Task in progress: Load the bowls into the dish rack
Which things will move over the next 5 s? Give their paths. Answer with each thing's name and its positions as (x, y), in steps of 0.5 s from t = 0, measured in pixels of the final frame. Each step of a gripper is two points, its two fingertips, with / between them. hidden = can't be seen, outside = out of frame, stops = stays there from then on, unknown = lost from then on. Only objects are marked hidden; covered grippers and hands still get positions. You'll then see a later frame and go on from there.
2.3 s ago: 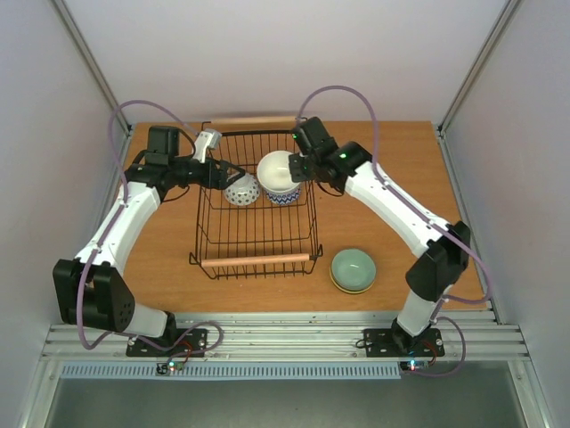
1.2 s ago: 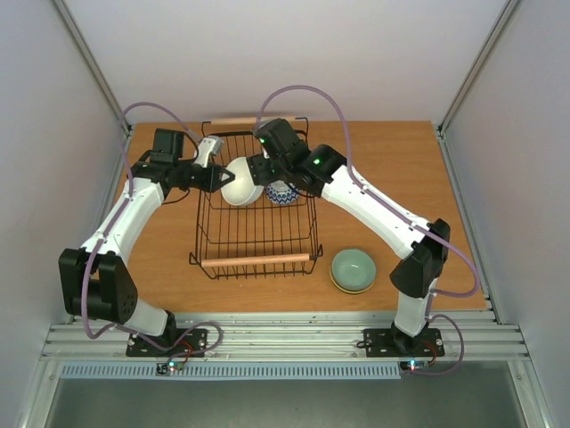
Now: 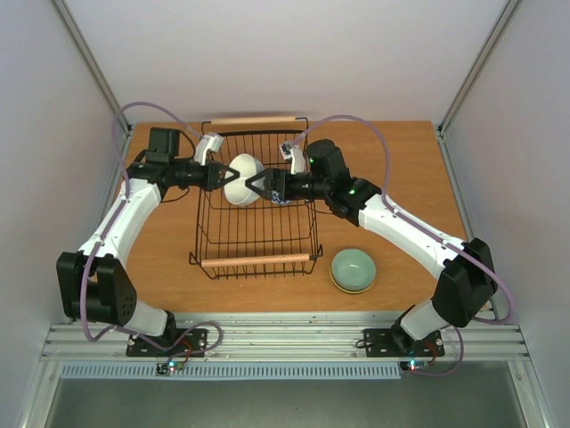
plain white bowl: (244, 179) (244, 177) (257, 181) (277, 181) (282, 199) (285, 210) (287, 219) (284, 220) (278, 220) stops
robot's left gripper: (238, 173)/(239, 173) (238, 171)/(239, 171) (225, 165)/(240, 171) (210, 156)/(230, 163) (185, 151)/(211, 155) (140, 150)/(171, 147) (146, 149)/(176, 147) (147, 149)/(177, 147) (147, 148)/(177, 146) (151, 148)/(180, 146) (162, 150)/(189, 148)
robot's right gripper: (244, 188)/(260, 172) (243, 187)/(254, 173) (249, 187)/(264, 175) (251, 189)/(272, 171) (258, 204)/(275, 183) (264, 221)/(278, 199) (271, 232)/(282, 210) (269, 231)/(281, 206) (254, 235)/(268, 207) (260, 195)/(284, 169) (322, 206)/(334, 200)

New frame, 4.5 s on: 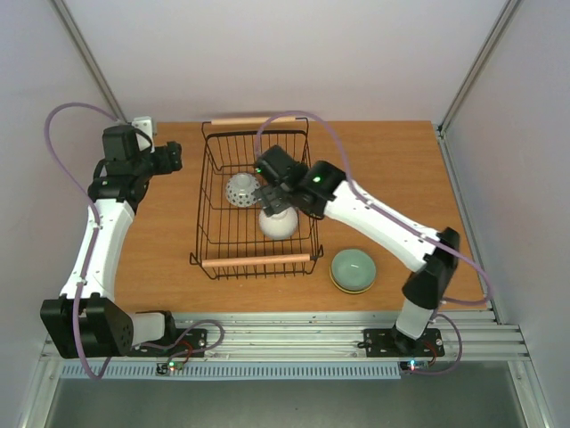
pale green bowl: (353, 269) (353, 269) (353, 269) (353, 269) (353, 270) (352, 270) (355, 269) (350, 245) (337, 209) (312, 185) (283, 174)
robot's left gripper: (150, 148)/(180, 146) (161, 149)/(189, 148) (165, 151)/(191, 149) (166, 152)/(193, 150) (166, 152)/(193, 150) (166, 152)/(193, 150) (166, 152)/(193, 150) (166, 152)/(193, 150) (177, 152)/(201, 151) (217, 160)/(232, 165) (245, 173)/(254, 181)
robot's right gripper: (256, 197)/(280, 170) (320, 203)/(332, 197) (352, 252)/(362, 250) (360, 268)/(370, 267) (354, 269)/(362, 268) (358, 269)/(360, 268) (362, 261)/(363, 261) (369, 254)/(370, 254) (356, 202)/(357, 202) (313, 157)/(314, 157) (292, 153)/(293, 153)

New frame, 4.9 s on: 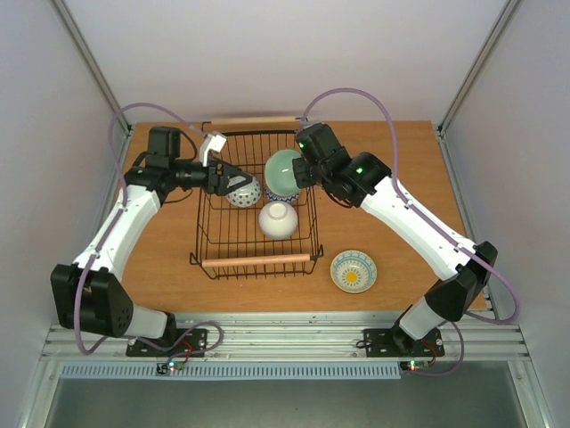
pale green bowl: (285, 173) (275, 177) (265, 182) (261, 186) (263, 192) (263, 194) (261, 191) (261, 194) (260, 198) (257, 202) (250, 208)
robot's left gripper: (242, 170)/(251, 179) (253, 181)/(264, 188) (255, 180)/(256, 181) (254, 183)/(255, 184) (258, 189)/(258, 189) (257, 188)/(258, 188) (256, 186)/(257, 186) (255, 184)/(255, 185) (235, 167)/(250, 176) (183, 147)/(210, 152) (127, 149)/(161, 143)
robot's right gripper: (294, 154)/(294, 154) (285, 156)/(285, 156) (270, 165)/(270, 164) (258, 170)/(274, 157) (268, 179)/(291, 159) (265, 194)/(282, 176) (263, 196)/(275, 179) (262, 194)/(271, 180) (266, 199)/(279, 184) (236, 206)/(251, 185) (228, 215)/(240, 191)

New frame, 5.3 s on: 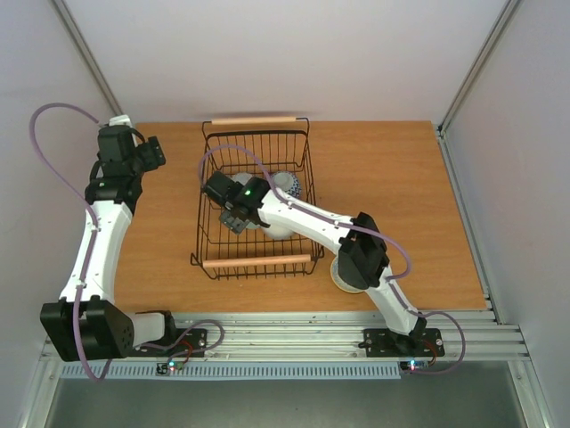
pale green bowl: (246, 212) (242, 217) (238, 222) (235, 226) stops
robot's left gripper: (119, 150)/(153, 142) (119, 151)/(154, 142) (120, 151)/(155, 143) (121, 151)/(156, 143) (134, 149)/(167, 143) (163, 154)/(189, 150) (203, 162)/(226, 162) (215, 167)/(238, 170) stops
robot's right gripper: (224, 220)/(234, 196) (223, 230)/(231, 206) (220, 236)/(230, 205) (215, 244)/(225, 213) (227, 217)/(246, 186) (295, 191)/(314, 180) (335, 228)/(351, 221) (348, 264)/(361, 261) (352, 273)/(365, 271) (357, 274)/(361, 274) (361, 266)/(362, 266)

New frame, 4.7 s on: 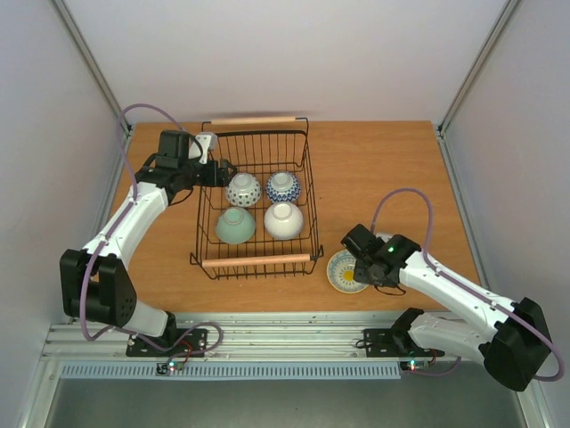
yellow sun-pattern bowl: (350, 271) (361, 268) (355, 230) (323, 189) (292, 177) (271, 178) (262, 181) (263, 186) stops
robot's left gripper: (215, 167)/(238, 170) (215, 167)/(238, 170) (224, 165)/(245, 170) (242, 171)/(259, 179) (251, 173)/(264, 183) (249, 172)/(263, 182) (253, 175)/(254, 175) stops
robot's right gripper: (358, 269)/(359, 269) (367, 260)/(368, 260) (368, 224)/(368, 224) (332, 174)/(332, 174) (300, 164)/(300, 164) (280, 164)/(280, 164) (271, 166)/(271, 166) (262, 175)/(283, 158) (265, 195)/(286, 173) (258, 196)/(276, 172) (260, 190)/(271, 175)

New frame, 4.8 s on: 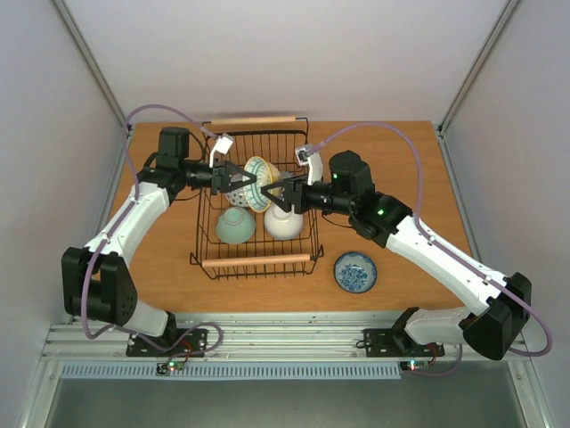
yellow sun-pattern bowl: (262, 185) (271, 189) (280, 193) (284, 206) (288, 219) (291, 228) (292, 233) (289, 237) stops
blue zigzag-pattern bowl: (282, 188) (282, 188) (282, 188) (283, 185) (284, 182) (283, 178) stops
robot's left gripper: (257, 178)/(257, 178) (254, 176)/(256, 181) (225, 161)/(243, 170) (218, 159)/(238, 168) (216, 159)/(236, 167) (214, 158)/(234, 166) stops
robot's right gripper: (260, 191)/(271, 176) (261, 195)/(274, 179) (265, 197)/(280, 181) (264, 221)/(277, 203) (266, 232)/(277, 213) (273, 235)/(283, 215) (274, 241)/(282, 220) (270, 246)/(278, 225) (265, 252)/(275, 227) (261, 259)/(274, 228) (261, 260)/(273, 230)

